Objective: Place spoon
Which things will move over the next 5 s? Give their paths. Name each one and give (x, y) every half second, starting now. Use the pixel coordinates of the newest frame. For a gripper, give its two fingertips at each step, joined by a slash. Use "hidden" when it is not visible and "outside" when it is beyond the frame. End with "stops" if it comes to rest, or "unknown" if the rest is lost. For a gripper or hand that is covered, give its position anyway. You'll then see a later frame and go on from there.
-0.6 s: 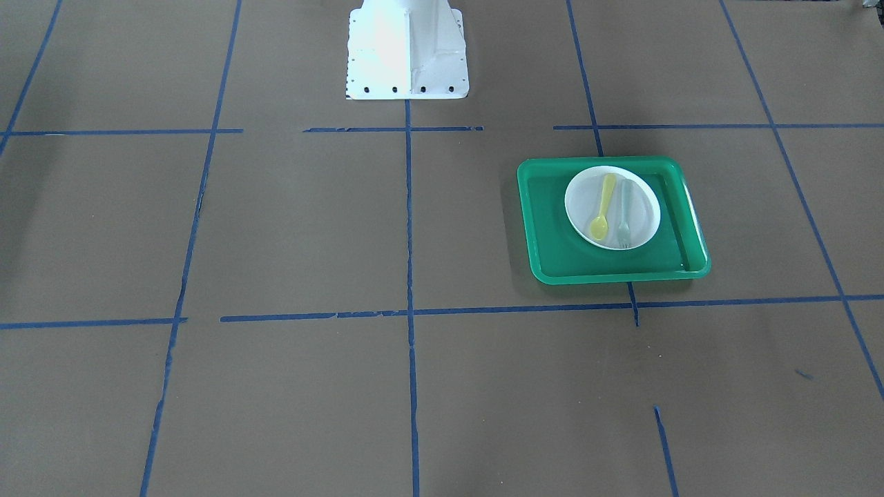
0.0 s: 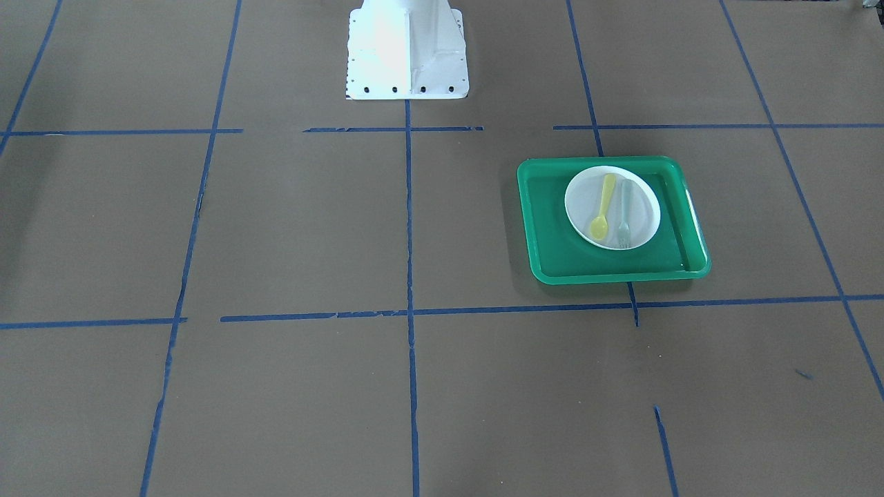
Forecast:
yellow plastic spoon: (602, 210) (602, 210) (602, 210) (602, 210) (602, 210) (602, 210) (602, 210) (602, 210) (601, 208) (595, 203) (589, 198)
robot's left gripper: outside outside (877, 224)/(816, 211) (712, 231)/(658, 216) (658, 222)/(608, 207) (635, 219)/(590, 206) (627, 220)/(587, 209) (618, 219)/(583, 209) (614, 218)/(582, 209) (603, 215)/(593, 212) (592, 202)/(584, 200)

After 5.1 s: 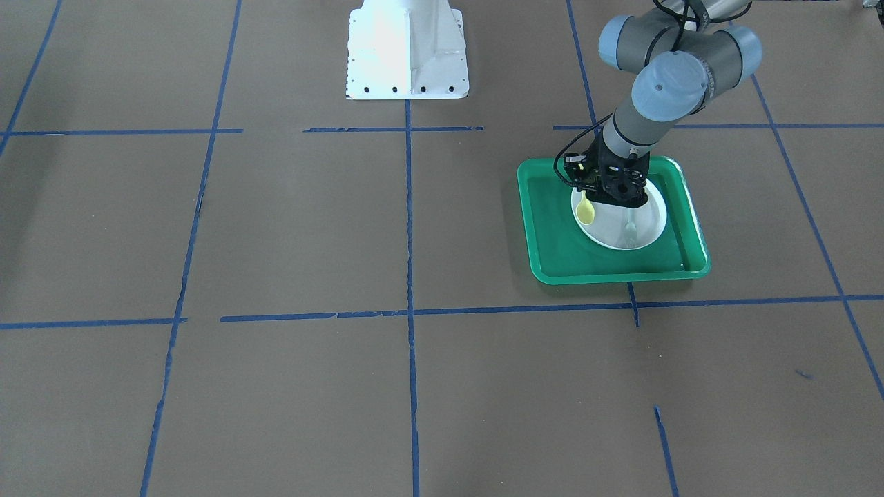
yellow plastic spoon: (587, 196) (570, 207) (552, 218) (547, 221) stops
robot's left gripper: (583, 197)/(575, 196) (551, 217)/(543, 218) (542, 225)/(533, 226) (552, 220)/(526, 222) (605, 202)/(558, 207) (730, 212)/(675, 210) (879, 189)/(821, 182) outside outside stops

